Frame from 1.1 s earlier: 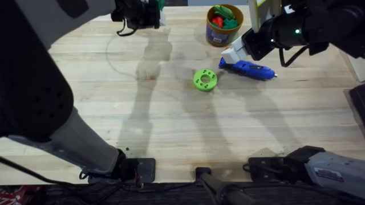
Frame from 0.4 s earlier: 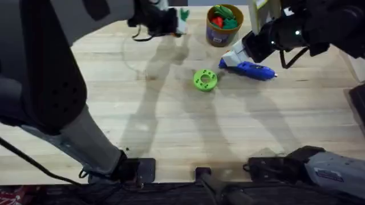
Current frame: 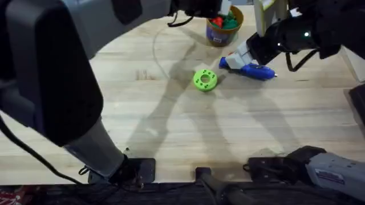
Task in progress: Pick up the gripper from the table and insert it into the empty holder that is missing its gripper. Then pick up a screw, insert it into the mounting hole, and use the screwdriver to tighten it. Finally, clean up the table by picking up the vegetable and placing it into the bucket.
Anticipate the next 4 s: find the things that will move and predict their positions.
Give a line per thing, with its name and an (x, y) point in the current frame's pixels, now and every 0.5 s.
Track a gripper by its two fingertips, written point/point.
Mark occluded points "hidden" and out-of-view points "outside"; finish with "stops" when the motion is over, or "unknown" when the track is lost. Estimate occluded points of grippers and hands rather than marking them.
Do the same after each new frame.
green toy vegetable: (225, 1) (225, 6) (226, 11) (227, 14) stops
left gripper: (228, 10)/(222, 5) (225, 17)/(220, 12) (216, 17)/(212, 13) (205, 15)/(203, 12) (185, 33)/(184, 30) (173, 50)/(172, 47) (173, 51)/(172, 48) (171, 55)/(171, 51) (162, 63)/(162, 54)
right gripper: (229, 65)/(228, 58) (230, 66)/(228, 60) (232, 63)/(230, 56) (234, 59)/(232, 50) (234, 54)/(233, 45) (233, 50)/(231, 44) (234, 51)/(232, 44) (240, 55)/(240, 46) (250, 64)/(251, 51)

